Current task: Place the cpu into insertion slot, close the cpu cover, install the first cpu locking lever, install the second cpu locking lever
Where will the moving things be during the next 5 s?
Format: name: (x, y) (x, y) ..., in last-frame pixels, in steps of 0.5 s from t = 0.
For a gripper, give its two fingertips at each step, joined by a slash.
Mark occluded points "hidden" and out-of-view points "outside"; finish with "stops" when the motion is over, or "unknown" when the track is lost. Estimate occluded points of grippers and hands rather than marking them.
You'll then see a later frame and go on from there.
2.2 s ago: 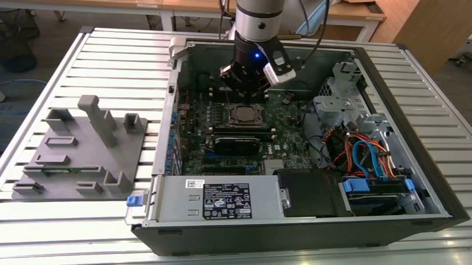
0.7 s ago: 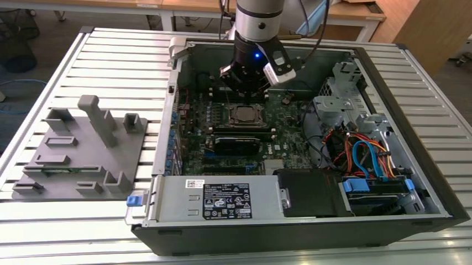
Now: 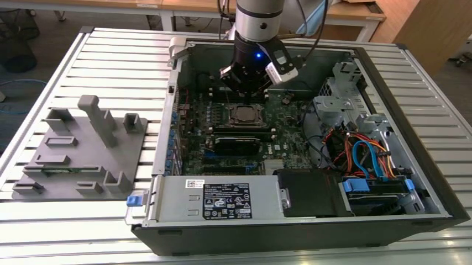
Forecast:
gripper: (246, 108)/(246, 108) (246, 108)/(246, 108) (246, 108)/(246, 108) (245, 108)/(245, 108) (245, 108)/(245, 108) (244, 108)/(244, 108) (243, 109)/(243, 109) (240, 109)/(240, 109) (236, 109)/(236, 109) (233, 109)/(233, 109) (232, 109)/(232, 109)

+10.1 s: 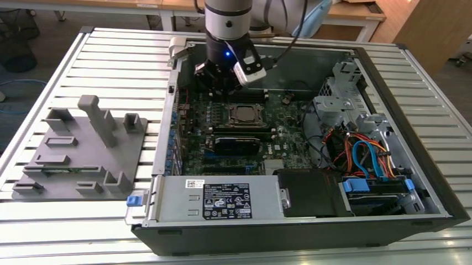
gripper: (225, 106)/(225, 106) (223, 105)/(223, 105) (223, 104)/(223, 104) (222, 102)/(222, 102) (220, 100)/(220, 100) (220, 98)/(220, 98) (220, 97)/(220, 97) (220, 96)/(220, 96) (222, 96)/(222, 96) (226, 96)/(225, 96) (229, 96)/(229, 96)

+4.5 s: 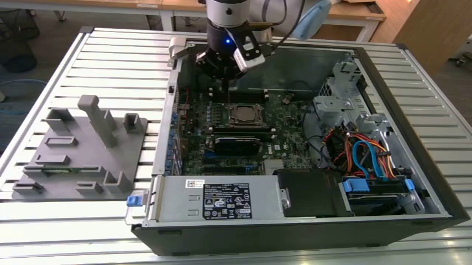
metal CPU locking lever: (229, 96) (233, 97) (237, 98) (240, 98) stops
gripper: (226, 96)/(225, 96) (229, 96)/(229, 96) (231, 96)/(231, 96) (232, 96)/(232, 96) (233, 97)/(233, 97) (235, 99)/(235, 99) (238, 99)/(238, 99) (239, 99)/(239, 99) stops

